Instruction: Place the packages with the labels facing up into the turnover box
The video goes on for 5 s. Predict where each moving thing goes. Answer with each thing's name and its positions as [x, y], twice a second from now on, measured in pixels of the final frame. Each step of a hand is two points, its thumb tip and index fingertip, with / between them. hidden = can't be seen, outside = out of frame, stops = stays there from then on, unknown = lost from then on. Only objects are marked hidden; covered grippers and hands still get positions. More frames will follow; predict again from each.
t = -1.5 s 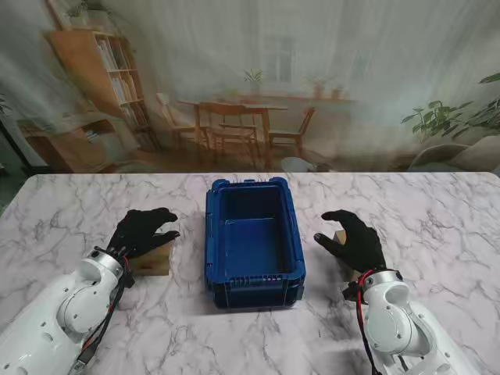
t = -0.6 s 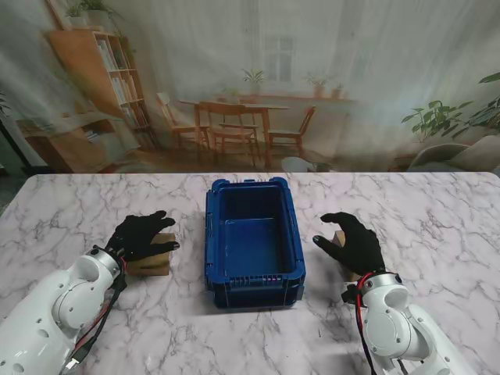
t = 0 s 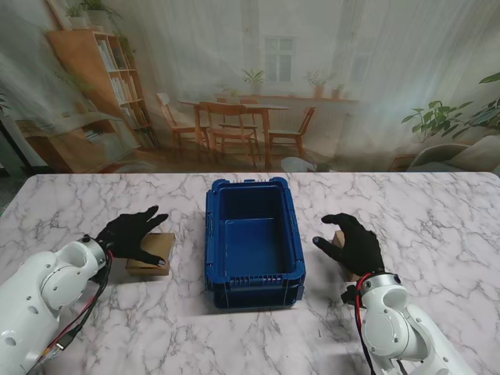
flat cardboard package: [151, 254] [151, 254] [151, 254] [151, 254] [152, 251] [152, 251] [152, 251] [152, 250] [152, 249] [152, 250] [155, 236]
left hand: [165, 263]/[167, 216] [158, 270]/[165, 221] [151, 277]/[163, 227] [147, 280]/[164, 229] [148, 278]/[166, 227] [148, 277]/[167, 227] [149, 277]/[167, 226] [149, 276]/[167, 225] [150, 276]/[166, 224] [149, 278]/[166, 226] [150, 261]/[171, 211]

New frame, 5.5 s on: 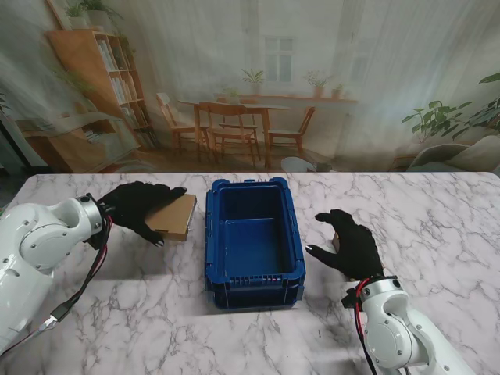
flat cardboard package: [169, 216] [206, 202] [247, 202] [255, 202] [262, 205] [270, 209] [275, 209] [271, 209] [270, 209] [263, 206] [262, 205]
left hand: [162, 245]/[186, 191] [198, 232]/[225, 174] [237, 233]/[264, 173] [248, 232]/[274, 173] [255, 233]/[276, 179] [262, 235]/[277, 187] [255, 213]/[266, 172] [262, 226]/[273, 184] [266, 221]/[272, 187] [247, 218]/[262, 186] [246, 216]/[260, 184]
right hand: [306, 248]/[316, 216] [303, 252]/[309, 212] [282, 243]/[274, 198] [274, 235]/[261, 195] [277, 229]/[264, 196] [283, 223]/[268, 197] [277, 220]/[277, 191] [267, 219]/[275, 188] [264, 218]/[272, 188] [266, 230]/[272, 194] [283, 261]/[273, 195]

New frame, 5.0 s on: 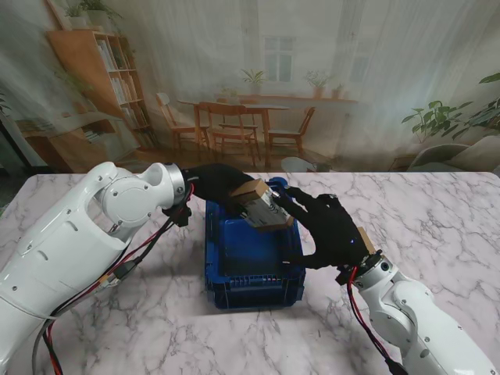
flat cardboard package: [262, 205] [263, 206] [264, 209] [264, 209] [266, 209] [277, 205] [273, 195] [272, 197] stops
left hand: [246, 216]/[260, 184] [248, 218]/[262, 186] [249, 220]/[264, 187] [250, 223]/[266, 188] [252, 218]/[266, 186] [248, 205]/[258, 163] [258, 233]/[263, 164] [268, 228]/[273, 159] [269, 227]/[276, 162] [270, 227]/[278, 162] [271, 227]/[280, 163]
right hand: [283, 261]/[273, 195] [277, 255]/[261, 190] [268, 237]/[263, 182] [259, 219]/[256, 184] [258, 216]/[267, 181] [271, 205]/[294, 173] [266, 191]/[291, 164] [265, 191]/[291, 167] [265, 194]/[293, 170] stops

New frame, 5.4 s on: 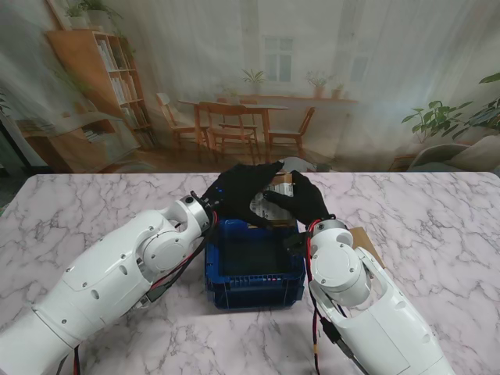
flat cardboard package: [270, 201] [270, 200] [269, 199] [268, 198] [268, 199] [267, 200] [265, 200] [261, 197] [259, 198] [257, 204] [255, 208]
left hand: [272, 227]/[282, 163] [270, 229]/[281, 164] [267, 230]/[280, 165] [265, 231]/[280, 166] [265, 232]/[281, 166] [264, 232]/[282, 166] [263, 231]/[281, 166] [258, 228]/[276, 164] [257, 228]/[274, 168] [257, 232]/[273, 178] [257, 235]/[271, 184]
right hand: [263, 194]/[291, 173] [264, 192]/[290, 172] [264, 190]/[289, 171] [265, 187]/[287, 170] [265, 189]/[286, 170] [264, 190]/[285, 172] [263, 188]/[283, 170] [270, 184]/[284, 167] [301, 193]/[316, 170] [318, 204]/[334, 178] [325, 209]/[342, 183]

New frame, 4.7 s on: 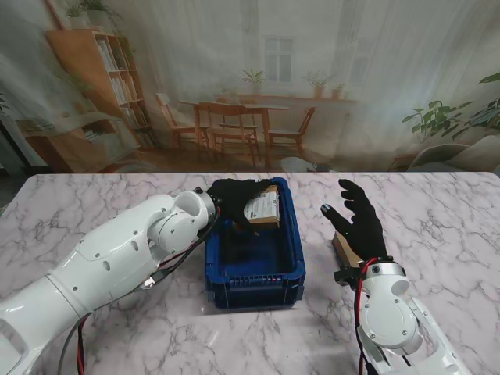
flat cardboard package: [255, 207] [256, 210] [255, 219] [249, 240] stops
taped oblong cardboard package: [358, 253] [358, 253] [358, 253] [358, 253] [358, 253] [358, 253] [358, 253] [358, 253] [358, 253] [359, 252] [362, 239]
left hand: [257, 234]/[272, 182] [257, 235]/[272, 186] [258, 236]/[274, 192] [260, 233]/[274, 189] [247, 224]/[256, 180] [212, 206]/[211, 177] [195, 229]/[191, 203] [195, 235]/[191, 210] [197, 236]/[192, 211] [198, 235]/[194, 211] [200, 230]/[198, 205]
right hand: [323, 207]/[339, 181] [326, 210]/[343, 185] [326, 212]/[345, 185] [326, 213]/[344, 187] [326, 218]/[346, 190] [330, 235]/[352, 202] [341, 259]/[370, 225] [338, 267]/[371, 237] [343, 269]/[372, 239] [346, 270]/[373, 239] [348, 257]/[378, 227]

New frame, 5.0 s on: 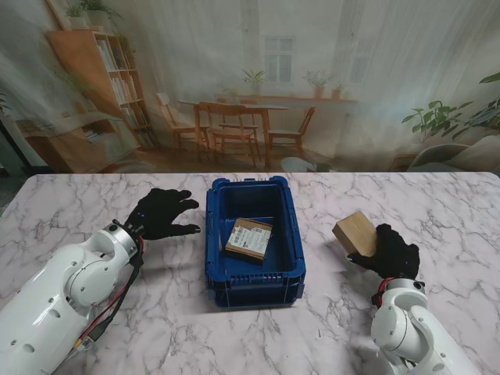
taped oblong cardboard package: [362, 239] [337, 221] [295, 217] [277, 217] [267, 219] [267, 219] [269, 222] [269, 214] [265, 205] [265, 206] [270, 207]
left hand: [200, 230]/[198, 205] [209, 219]/[216, 180] [232, 228]/[251, 169] [242, 230]/[267, 174] [249, 230]/[277, 182] [250, 224]/[276, 186] [252, 227]/[274, 194] [252, 226]/[266, 194] [249, 217]/[258, 186] [249, 219]/[257, 187] [254, 222]/[262, 189]
right hand: [348, 257]/[378, 227] [331, 241]/[354, 204] [293, 237]/[310, 197] [276, 235]/[293, 195] [266, 233]/[283, 194] [267, 233]/[283, 195] [269, 230]/[284, 196] [278, 214]/[287, 184] [290, 235]/[297, 177] [288, 239]/[292, 189] [278, 224]/[284, 188]

